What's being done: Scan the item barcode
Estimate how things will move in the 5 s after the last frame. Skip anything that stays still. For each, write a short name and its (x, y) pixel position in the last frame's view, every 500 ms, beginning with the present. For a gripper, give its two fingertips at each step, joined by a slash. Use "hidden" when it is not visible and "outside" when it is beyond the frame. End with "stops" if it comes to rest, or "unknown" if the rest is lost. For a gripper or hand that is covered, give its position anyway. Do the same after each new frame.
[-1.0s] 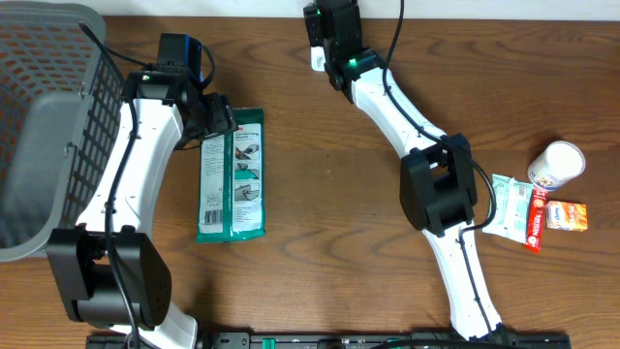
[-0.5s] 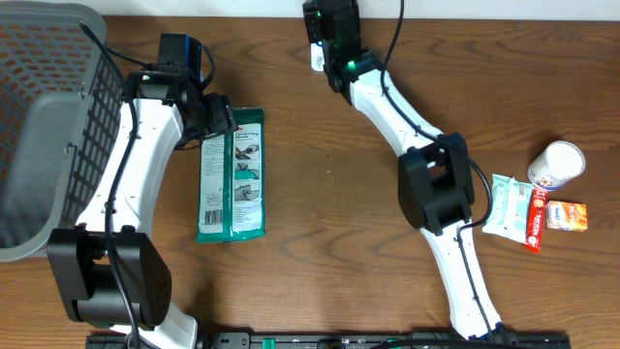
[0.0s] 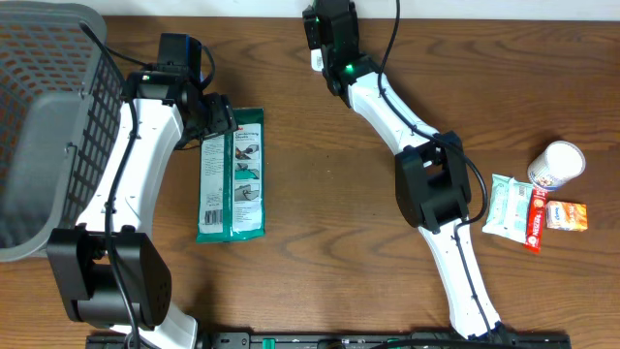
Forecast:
small jar with green lid: hidden hidden hidden hidden hidden (480, 145) (488, 148) (491, 152) (491, 152) (491, 152) (503, 153)
robot's right gripper: (316, 9)/(341, 4) (316, 10)/(341, 5) (319, 15)/(344, 10) (388, 29)/(421, 22) (439, 101)/(469, 100) (464, 134)/(490, 137) (475, 140)/(502, 143) (468, 147)/(515, 152) (470, 120)/(500, 124) (460, 138)/(460, 138) (490, 158)/(490, 158)

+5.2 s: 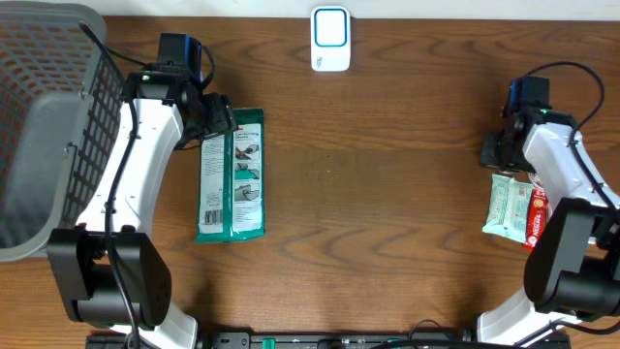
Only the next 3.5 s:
large green and white flat packet: (232, 175) (232, 175) (232, 175) (232, 175) (232, 175) (232, 175) (252, 183) (278, 194)
robot's left gripper: (190, 136)/(227, 123) (190, 136)/(227, 123) (190, 136)/(227, 123) (190, 126)/(227, 114) (192, 139)/(194, 138) (195, 160)/(196, 160) (220, 178)/(222, 177) (249, 183)/(251, 182)
robot's right gripper: (502, 162)/(502, 162) (439, 132)/(470, 143) (387, 128)/(415, 138) (313, 150)/(345, 153) (313, 154)/(347, 155) (313, 154)/(348, 155) (317, 163)/(352, 168) (317, 186)/(341, 190)

